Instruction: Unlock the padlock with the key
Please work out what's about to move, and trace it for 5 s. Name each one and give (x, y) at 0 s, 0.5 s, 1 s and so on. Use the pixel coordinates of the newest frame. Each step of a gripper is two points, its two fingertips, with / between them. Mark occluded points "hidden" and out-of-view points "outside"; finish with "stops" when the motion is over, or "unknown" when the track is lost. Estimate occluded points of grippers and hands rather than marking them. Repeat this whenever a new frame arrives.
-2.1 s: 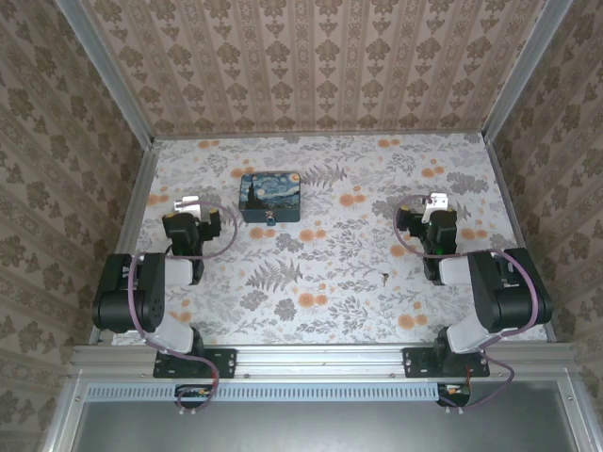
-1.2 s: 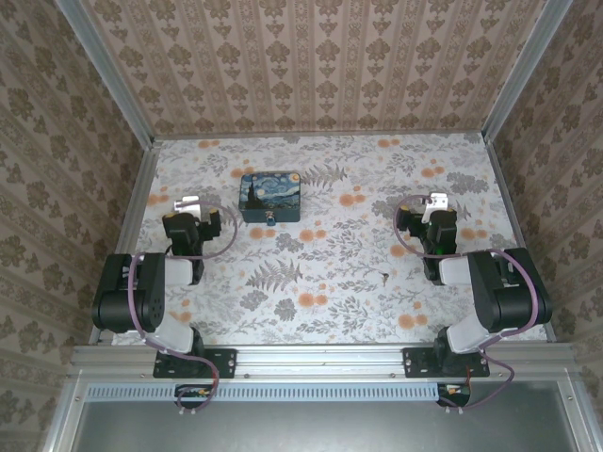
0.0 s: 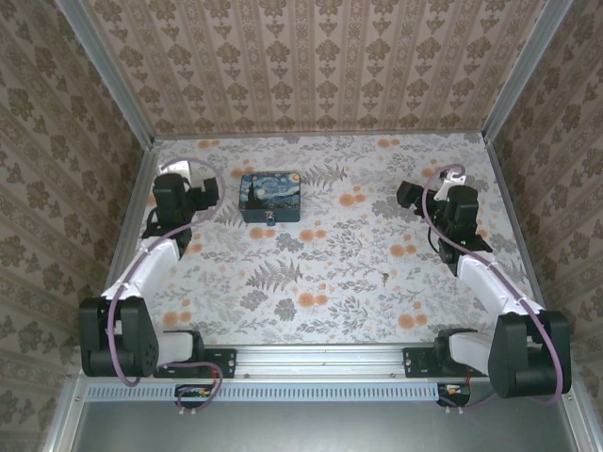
blue Starry Night tin box: (270, 197) (270, 197) (270, 197) (286, 206) (302, 219) (314, 223) (318, 223) stops
small blue padlock: (270, 221) (270, 221) (270, 221) (283, 230) (298, 243) (312, 249) (318, 249) stops
robot's left gripper: (172, 185)/(207, 181) (209, 192)/(236, 183) (239, 192)/(263, 183) (261, 195)/(286, 189) (279, 217)/(305, 212) (283, 221)/(310, 213) (287, 227)/(312, 218) (266, 213)/(290, 202) (269, 218)/(294, 209) stops
robot's right gripper: (405, 183)/(434, 191) (356, 200)/(374, 210) (310, 195)/(324, 205) (308, 197)/(317, 204) (327, 220)/(336, 226) (333, 217)/(341, 223) (347, 218)/(362, 230) (373, 243)/(392, 251) (376, 272)/(395, 276) (373, 273)/(390, 274) (375, 274)/(388, 275)

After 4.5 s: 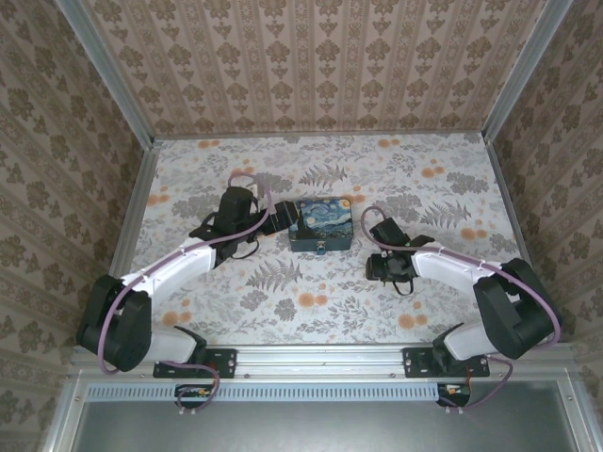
small blue padlock: (320, 250) (320, 250) (320, 250) (320, 250) (320, 250) (323, 249) (334, 246) hidden hidden hidden hidden
small metal key: (384, 279) (384, 279) (382, 280) (373, 284) (363, 286) (352, 275) (328, 246) (320, 245) (319, 244) (318, 244) hidden
robot's left gripper: (269, 221)/(294, 212) (269, 221)/(294, 212) (269, 220)/(294, 211) (269, 222)/(294, 213) (272, 228)/(297, 220) (282, 237)/(305, 227) (305, 234)/(320, 224) (311, 231)/(321, 224) (313, 231)/(321, 226) (315, 231)/(320, 228) (320, 227)/(320, 227)
robot's right gripper: (372, 273)/(389, 274) (375, 274)/(388, 275) (378, 274)/(380, 274) (368, 278)/(369, 279) (364, 278)/(365, 278) (356, 271)/(356, 271) (331, 239)/(332, 239) (324, 238)/(325, 239) stops

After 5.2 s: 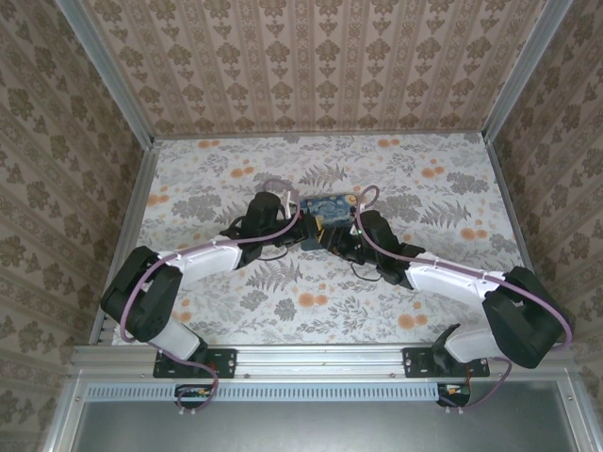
small metal key: hidden (332, 209) (326, 200) (321, 192) (319, 190) (319, 193) (319, 194) (320, 196) (325, 202) (330, 208) (334, 211)
robot's left gripper: (320, 226)/(320, 226) (313, 194)/(313, 194) (316, 180)/(316, 180) (318, 180)/(318, 180) (321, 181)/(321, 181) (322, 181)/(322, 181) (323, 183)/(323, 183) (324, 184)/(324, 184) (325, 187)/(325, 187) (302, 177)/(313, 175) (311, 204)/(325, 197)
robot's right gripper: (321, 236)/(327, 240) (335, 206)/(342, 214) (322, 188)/(324, 194) (322, 185)/(323, 189) (322, 185)/(323, 189) (321, 188)/(322, 191) (319, 196)/(320, 198) (322, 194)/(322, 195) (324, 197)/(324, 198) (334, 206)/(334, 206) (338, 208)/(338, 209)

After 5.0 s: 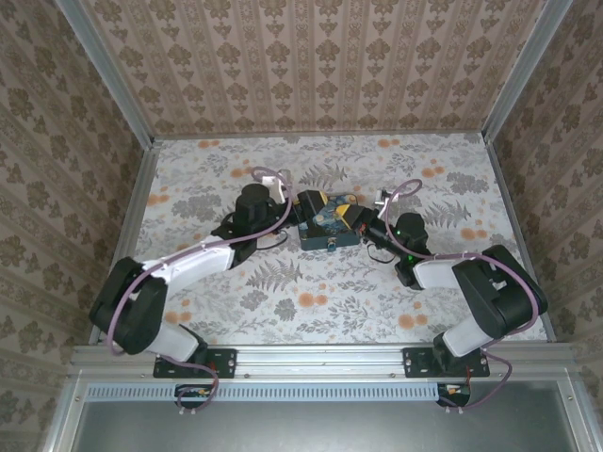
small metal key: (334, 211) (335, 207) (334, 207) (333, 207) (333, 206) (332, 205) (329, 197) (328, 192) (328, 196) stops
robot's left gripper: (312, 205)/(325, 198) (322, 203)/(328, 195) (329, 201)/(332, 195) (330, 201)/(333, 196) (332, 201)/(333, 199) (332, 200)/(332, 200) (325, 196)/(325, 196) (329, 187)/(329, 187) (330, 196)/(330, 196) stops
robot's right gripper: (338, 208)/(338, 208) (339, 206)/(339, 206) (337, 208)/(337, 208) (336, 209)/(336, 209) (337, 207)/(338, 208) (338, 206)/(338, 207) (353, 196)/(358, 208) (345, 200)/(351, 203) (332, 203)/(334, 205) (327, 206)/(329, 206) (327, 202)/(328, 203)

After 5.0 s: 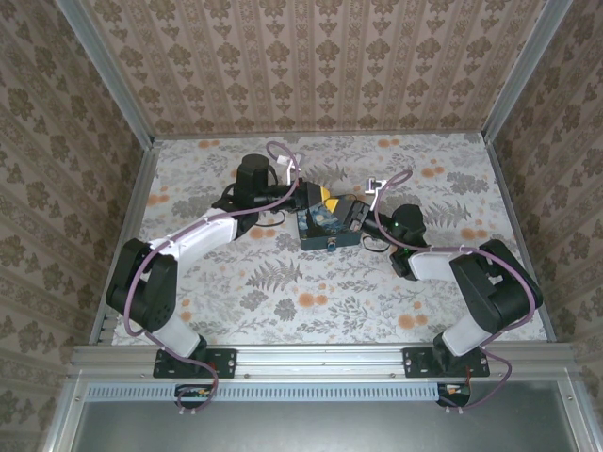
robot's left gripper: (328, 195)/(328, 195) (329, 195)/(329, 195) (328, 195)/(328, 195) (328, 195)/(328, 195) (312, 190)/(319, 186) (296, 197)/(315, 193) (319, 256)/(348, 264) (321, 259)/(347, 265) (321, 248)/(344, 253) (321, 247)/(344, 255) (329, 241)/(351, 250)
robot's right gripper: (327, 202)/(328, 203) (326, 202)/(327, 203) (325, 203)/(326, 203) (326, 203)/(326, 203) (328, 205)/(328, 206) (339, 206)/(339, 207) (353, 200)/(354, 200) (354, 198)/(354, 198) (350, 199)/(351, 199) stops

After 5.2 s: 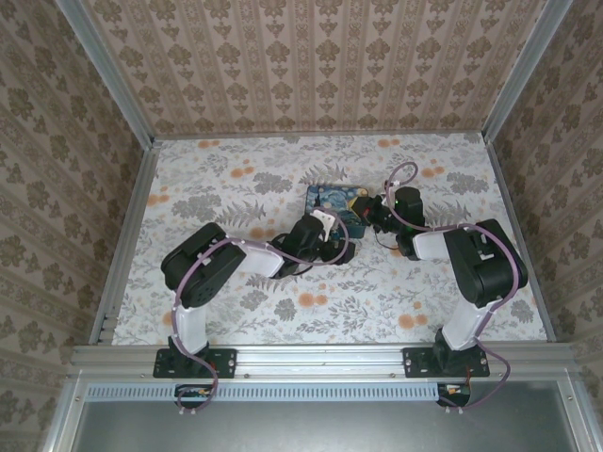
robot's left gripper: (331, 239)/(352, 247) (333, 237)/(354, 243) (329, 235)/(351, 243) (338, 234)/(359, 241) (339, 231)/(358, 233) (339, 229)/(353, 228) stops

